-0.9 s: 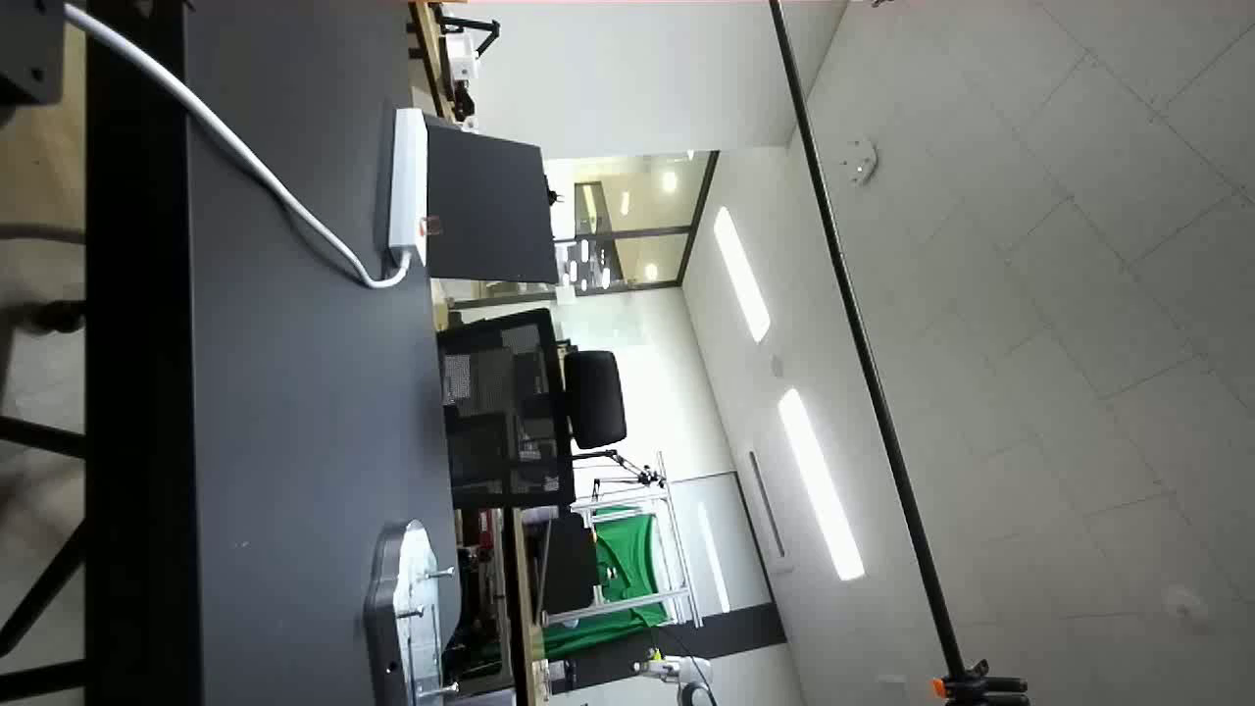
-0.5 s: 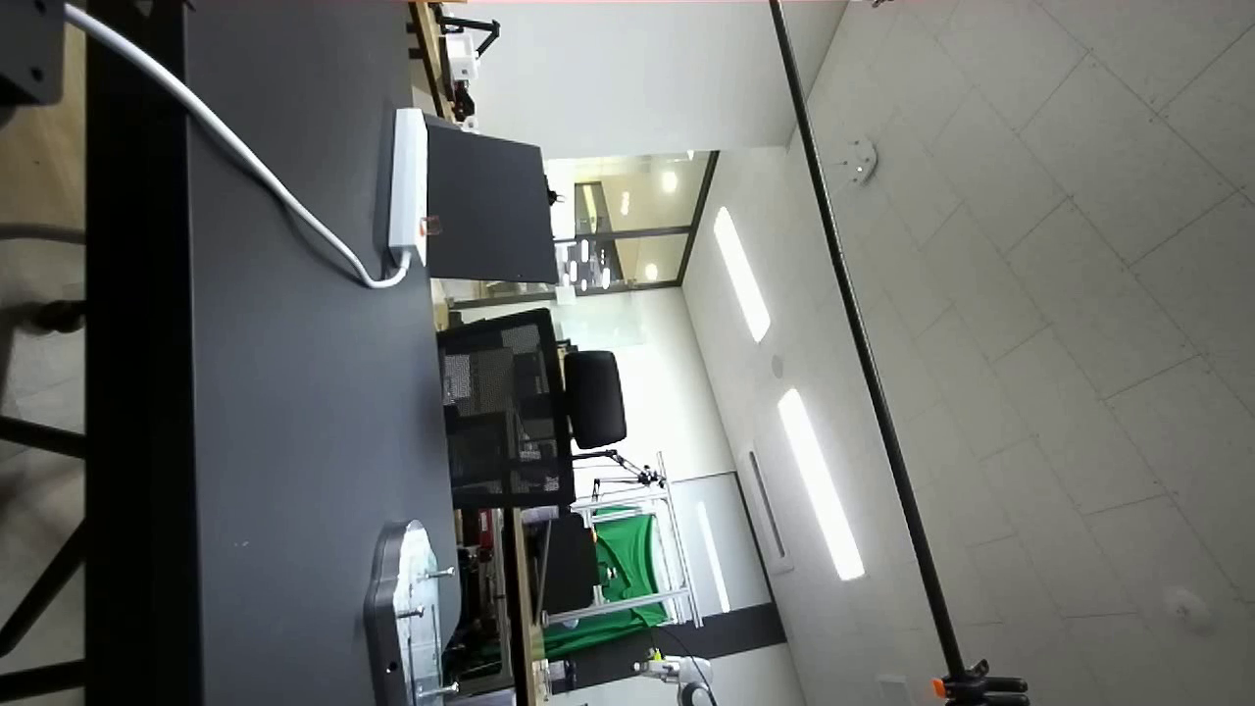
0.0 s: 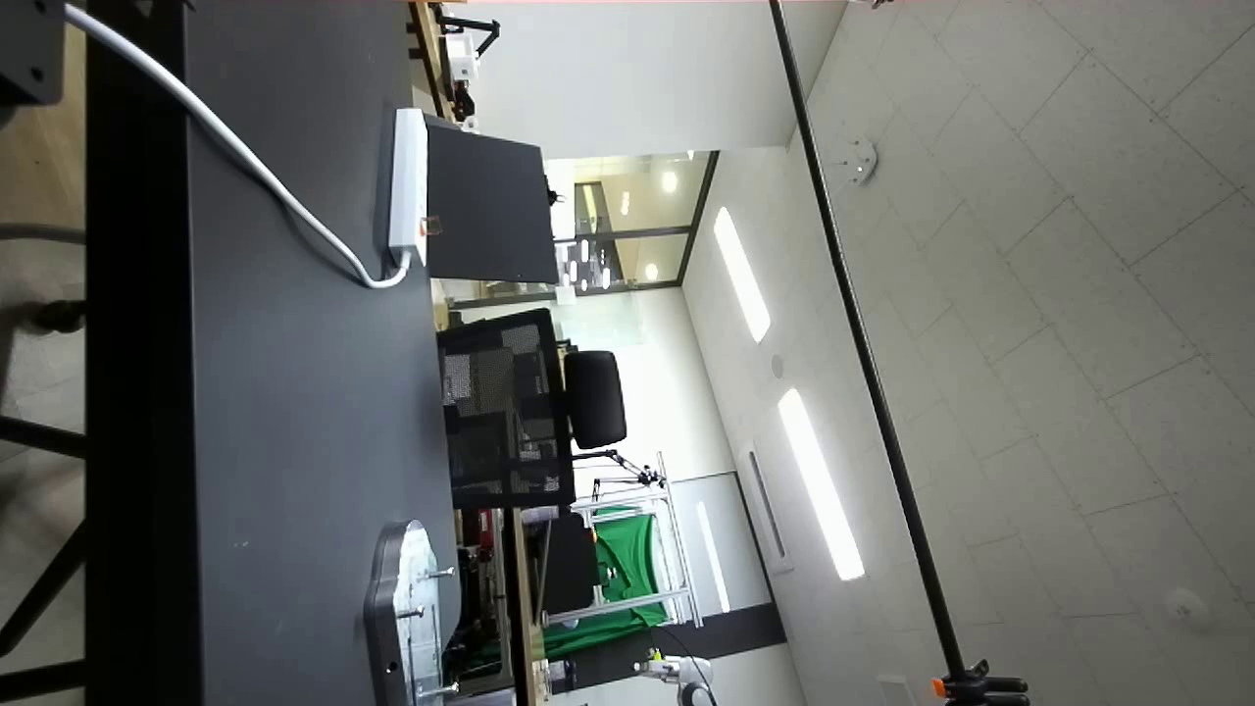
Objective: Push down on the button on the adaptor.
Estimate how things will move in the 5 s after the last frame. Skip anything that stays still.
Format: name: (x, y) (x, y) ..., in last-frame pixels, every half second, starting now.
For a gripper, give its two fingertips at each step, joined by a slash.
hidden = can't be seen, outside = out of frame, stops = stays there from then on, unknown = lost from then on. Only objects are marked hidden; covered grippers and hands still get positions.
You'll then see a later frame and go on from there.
black robot gripper: outside (630, 29)/(651, 98) (571, 131)/(586, 167) (512, 232)/(521, 235) (513, 233)/(518, 237) (511, 235)/(512, 239) (494, 241)/(495, 244) (461, 240)/(463, 243) (435, 236)/(437, 240) (423, 235)/(425, 239) (421, 234)/(423, 238)

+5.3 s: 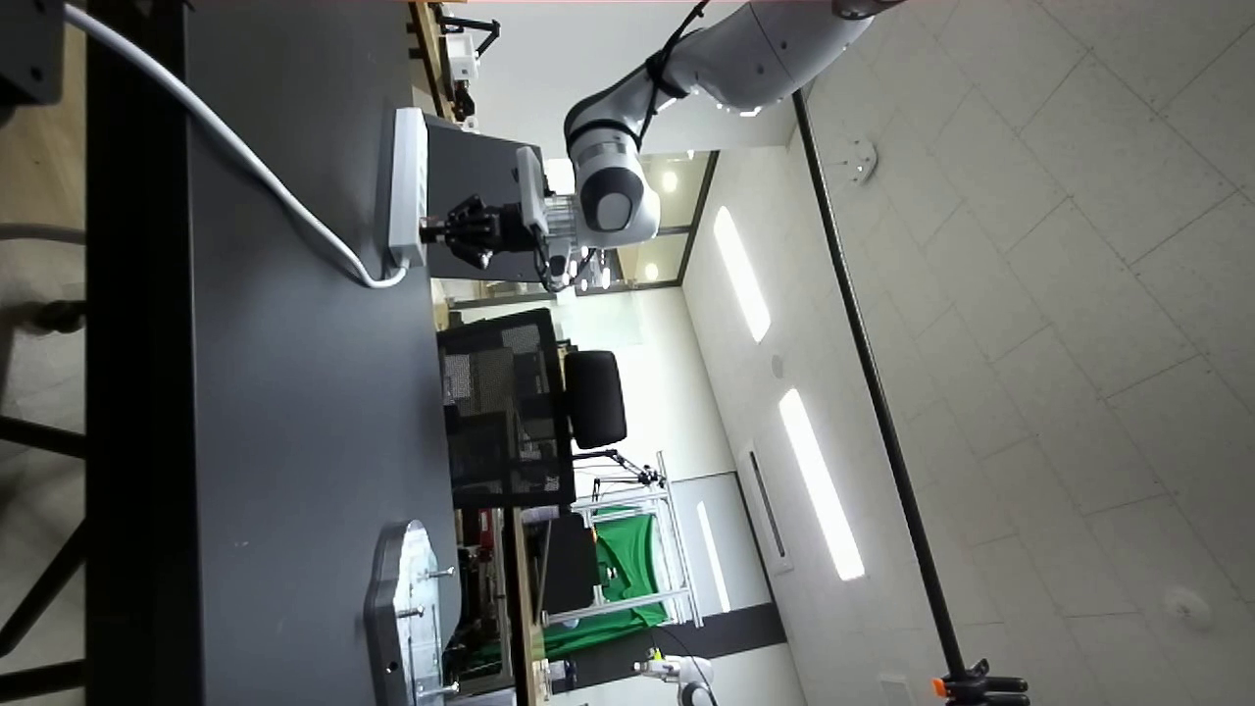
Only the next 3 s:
white power strip: (408, 188) (413, 204) (416, 217) (417, 227) (417, 236) stops
black robot gripper: (420, 233)/(422, 237) (423, 246)/(425, 250) (431, 254)/(433, 258) (444, 258)/(445, 262) (458, 261)/(458, 265) (532, 264)/(532, 268) (583, 248)/(589, 269)

